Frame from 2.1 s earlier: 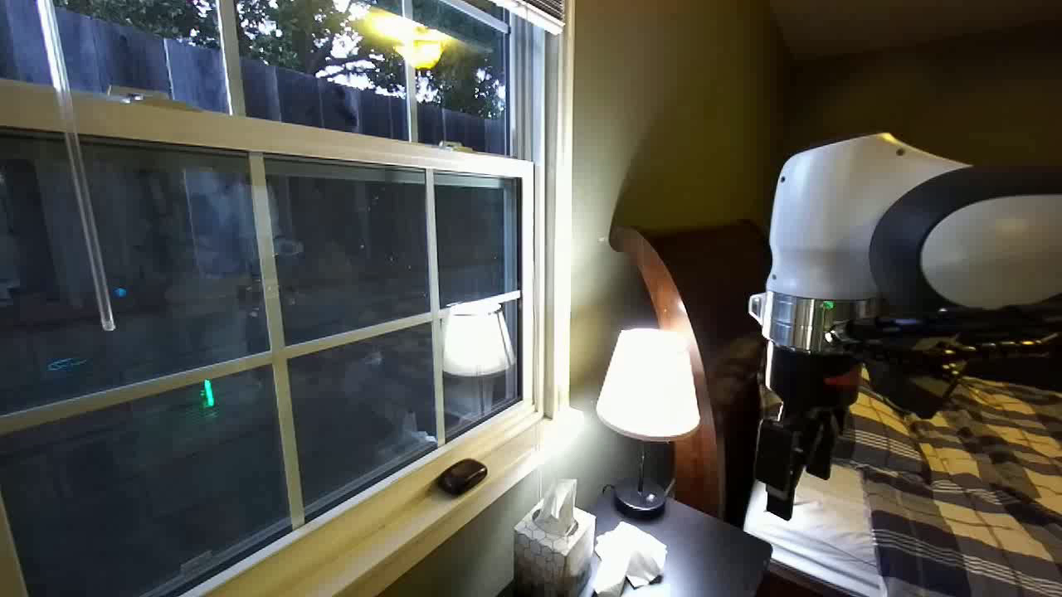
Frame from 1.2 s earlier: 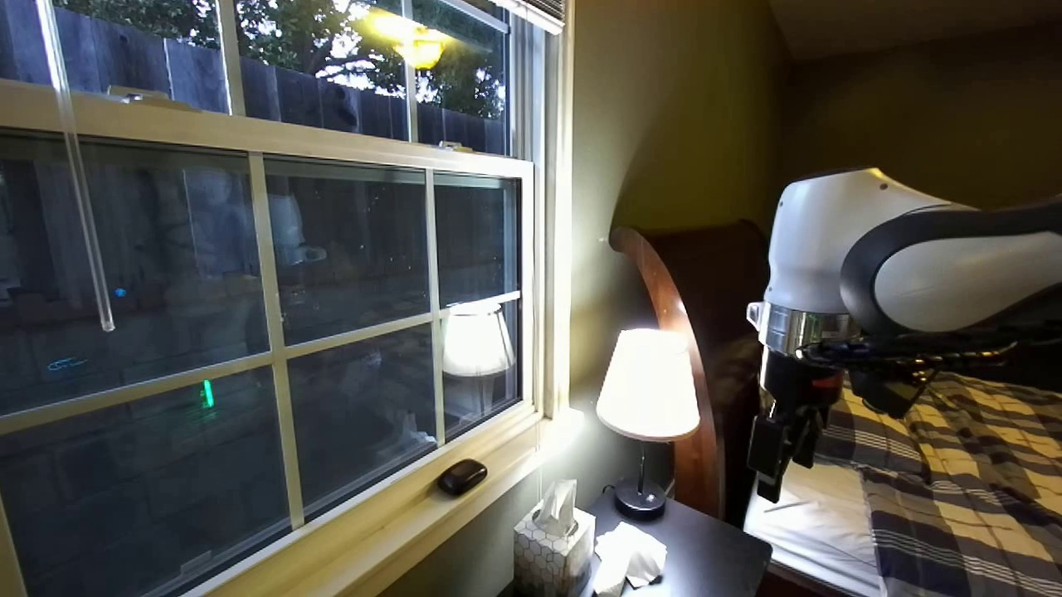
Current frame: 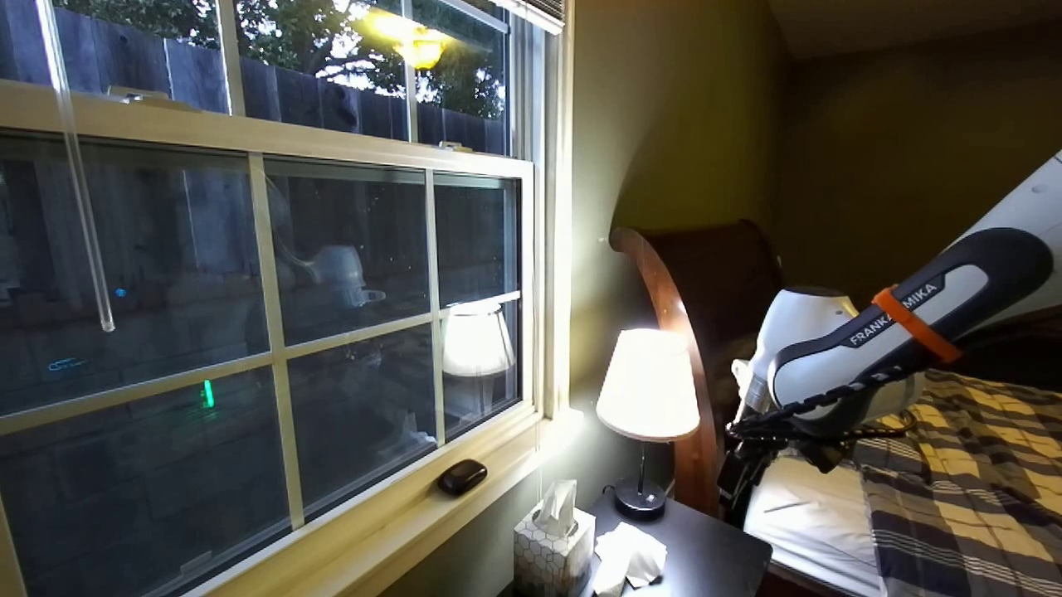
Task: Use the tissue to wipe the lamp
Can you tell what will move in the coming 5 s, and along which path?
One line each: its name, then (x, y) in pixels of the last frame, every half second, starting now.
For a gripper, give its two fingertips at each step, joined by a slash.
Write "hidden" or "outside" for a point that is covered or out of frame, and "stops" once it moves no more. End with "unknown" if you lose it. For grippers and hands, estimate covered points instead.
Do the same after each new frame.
white tissue: (629, 559) (629, 559) (629, 559) (629, 559) (629, 559) (629, 560) (630, 550) (634, 520) (638, 489) (641, 456) (643, 422)
gripper: (750, 481)/(726, 505) (733, 484)/(705, 503) (707, 502)/(681, 520) (676, 517)/(657, 540) (648, 519)/(634, 545) (641, 543)/(635, 557) (645, 551)/(644, 551) (647, 527)/(647, 528) (660, 479)/(659, 479) (650, 437)/(649, 437) (659, 414)/(658, 414)

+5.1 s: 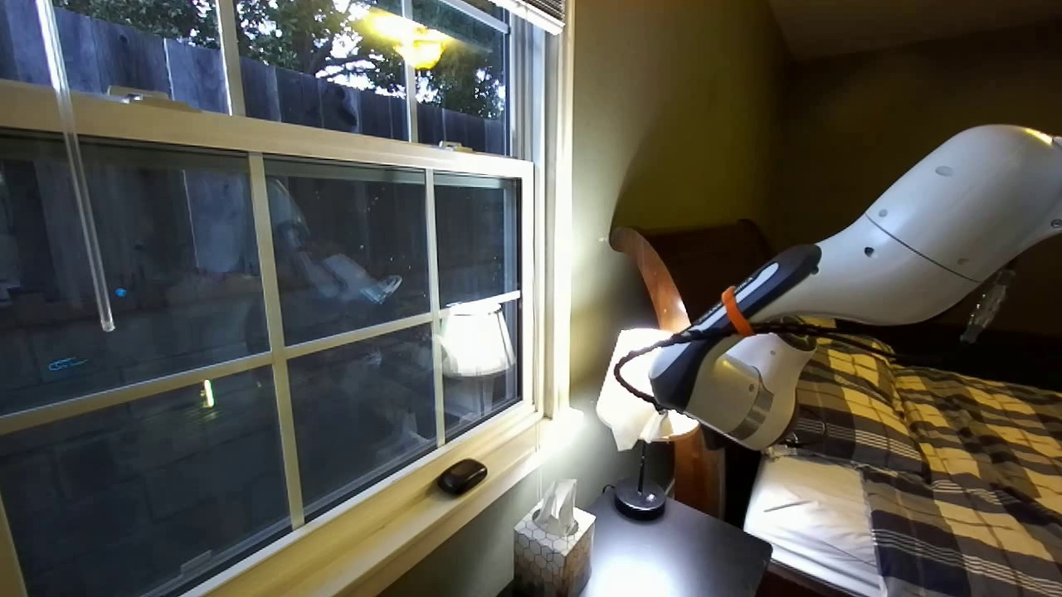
white tissue: (644, 418) (635, 389) (650, 391) (672, 411) (682, 438) (670, 405) (655, 364) (643, 353) (662, 381) (679, 414) (676, 440)
gripper: (659, 409)/(658, 409) (657, 374)/(656, 374) (677, 378)/(677, 379) (693, 411)/(692, 411) (707, 438)/(706, 438) (692, 410)/(692, 410) (658, 358)/(658, 358) (645, 347)/(644, 347) (666, 372)/(665, 372) (684, 402)/(683, 402) (689, 426)/(688, 426)

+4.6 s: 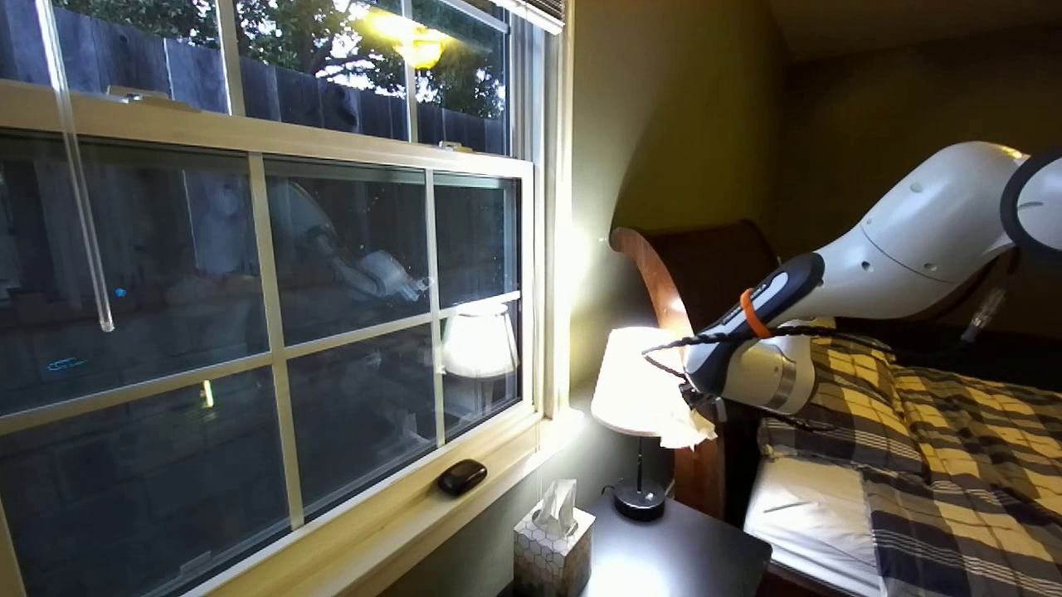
white tissue: (682, 421) (674, 445) (649, 427) (624, 407) (631, 392) (637, 377) (639, 377) (636, 403) (638, 428) (644, 461) (652, 503)
gripper: (688, 407)/(687, 407) (686, 429)/(685, 430) (654, 430)/(653, 430) (635, 390)/(634, 391) (602, 344)/(602, 344) (639, 364)/(638, 364) (647, 377)/(646, 377) (646, 396)/(646, 396) (651, 419)/(651, 419) (659, 446)/(658, 446) (674, 483)/(673, 483)

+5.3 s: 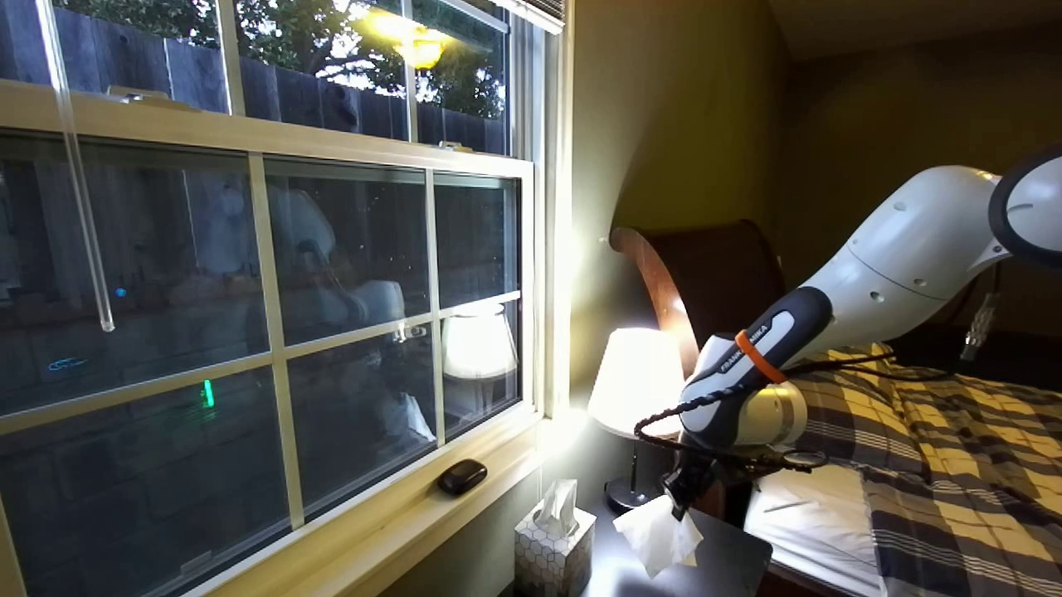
white tissue: (657, 536) (653, 574) (653, 593) (644, 593) (643, 582) (658, 578) (680, 592) (675, 592) stops
gripper: (679, 515)/(678, 516) (673, 571)/(672, 571) outside (672, 595)/outside (664, 531)/(653, 560) (674, 528)/(666, 561) (703, 575)/outside (704, 577)/outside (691, 561)/(682, 595) (663, 534)/(655, 573) (660, 547)/(650, 585)

